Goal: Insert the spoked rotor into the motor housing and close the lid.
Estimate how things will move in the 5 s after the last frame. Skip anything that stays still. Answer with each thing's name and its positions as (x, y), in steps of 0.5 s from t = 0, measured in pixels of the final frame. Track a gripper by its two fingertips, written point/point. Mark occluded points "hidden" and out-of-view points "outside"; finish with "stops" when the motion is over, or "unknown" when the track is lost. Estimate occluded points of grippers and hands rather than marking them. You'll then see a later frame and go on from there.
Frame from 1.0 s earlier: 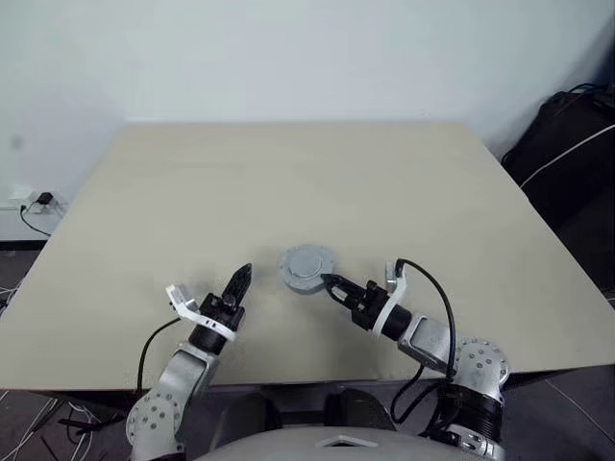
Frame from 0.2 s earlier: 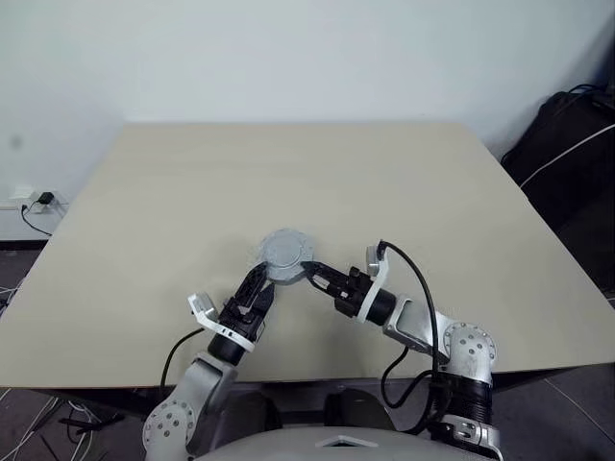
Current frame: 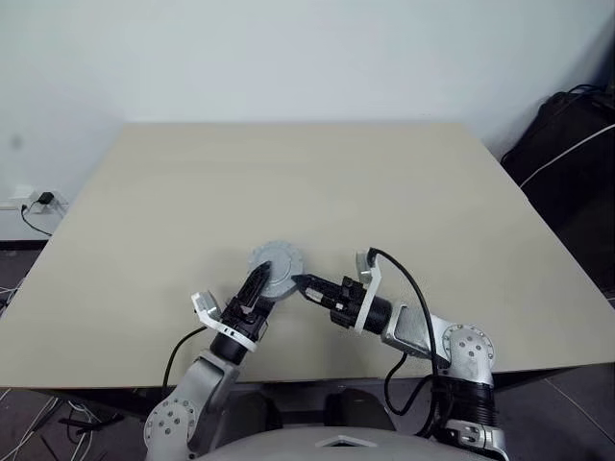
gray round motor housing: (276, 270) (273, 276) (267, 277) (240, 247) (243, 233) (246, 239) (247, 243) (248, 248) stops
left gripper: (270, 261)/(274, 290) (271, 263)/(268, 285) (264, 265)/(262, 279) (238, 236)/(237, 248) (242, 221)/(241, 231) (239, 224)/(242, 235) (215, 247)/(234, 251) (190, 269)/(227, 267) (187, 272)/(228, 270) stops
right gripper: (291, 277)/(297, 286) (291, 279)/(297, 287) (297, 285)/(319, 282) (311, 279)/(342, 259) (331, 278)/(366, 260) (335, 281)/(371, 265) (346, 277)/(383, 267) (357, 273)/(396, 268) (366, 274)/(406, 273) (365, 277)/(405, 276) (364, 280)/(403, 279)

